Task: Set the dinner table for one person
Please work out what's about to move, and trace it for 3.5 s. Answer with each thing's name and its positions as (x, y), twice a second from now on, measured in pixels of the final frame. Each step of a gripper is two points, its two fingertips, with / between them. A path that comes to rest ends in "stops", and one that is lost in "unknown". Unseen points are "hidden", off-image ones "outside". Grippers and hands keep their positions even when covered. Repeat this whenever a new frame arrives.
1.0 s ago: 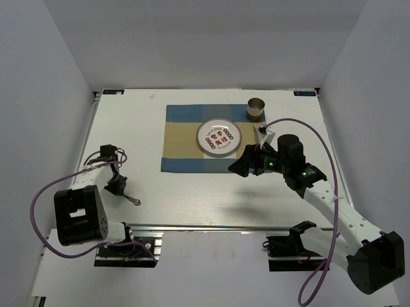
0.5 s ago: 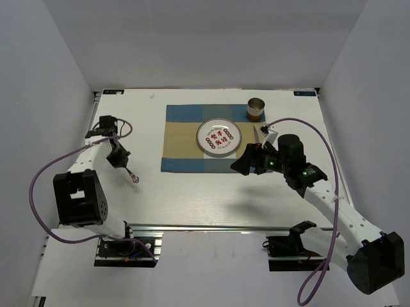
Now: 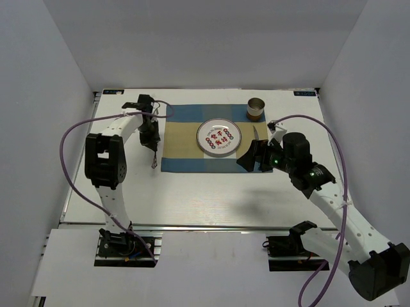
purple metal fork: (156, 147) (168, 145) (174, 145) stops
robot's left gripper: (156, 150)/(156, 150) (170, 145)/(170, 145) (176, 148)/(176, 148) (176, 148)/(176, 148) (176, 148)/(176, 148) (172, 148)/(180, 147) (145, 133)/(167, 131) (105, 145)/(131, 138)
robot's right gripper: (238, 160)/(253, 158) (243, 161)/(260, 159) (245, 162)/(263, 161) (246, 162)/(264, 161) (246, 162)/(264, 161) (246, 162)/(264, 161) (266, 148)/(288, 148) (294, 147)/(321, 150)

